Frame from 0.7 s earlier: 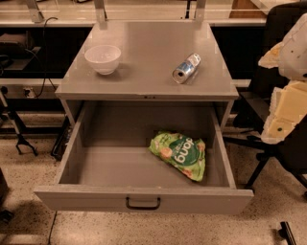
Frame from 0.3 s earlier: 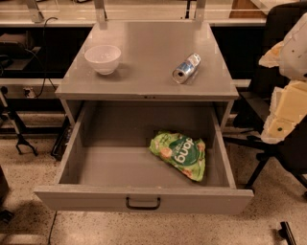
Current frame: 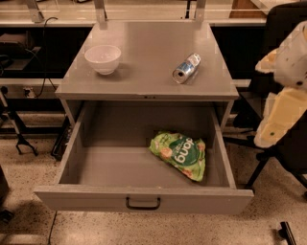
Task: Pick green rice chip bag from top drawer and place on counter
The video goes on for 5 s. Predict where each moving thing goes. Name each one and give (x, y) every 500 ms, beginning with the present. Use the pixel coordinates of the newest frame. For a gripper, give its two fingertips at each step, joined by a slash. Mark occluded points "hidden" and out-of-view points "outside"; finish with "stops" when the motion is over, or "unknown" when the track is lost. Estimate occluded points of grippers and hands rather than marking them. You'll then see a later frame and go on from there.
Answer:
white robot gripper with yellow fingers: (260, 144)/(256, 68) (243, 144)/(250, 79) (237, 144)/(248, 83) (236, 145)/(247, 83) (230, 149)/(241, 87) (221, 154)/(232, 93) (213, 159)/(223, 98) (195, 166)/(205, 109) (180, 169)/(191, 118) (171, 171)/(183, 125) (166, 173)/(181, 131)

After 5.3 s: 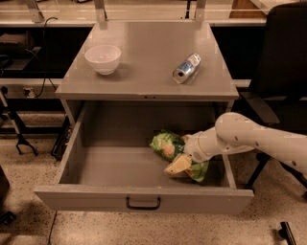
green rice chip bag: (181, 155) (181, 155) (181, 155) (182, 147) (187, 134) (191, 115) (183, 88) (175, 72) (174, 71) (164, 64) (154, 57)
white robot gripper with yellow fingers: (166, 171)/(181, 138) (168, 163)/(181, 139) (170, 160)/(179, 141) (175, 150)/(183, 133) (181, 139)/(189, 118) (184, 121)/(192, 97) (176, 94)/(185, 71) (168, 77)/(178, 56) (166, 75)/(178, 55) (157, 68)/(170, 49) (148, 61)/(160, 44)

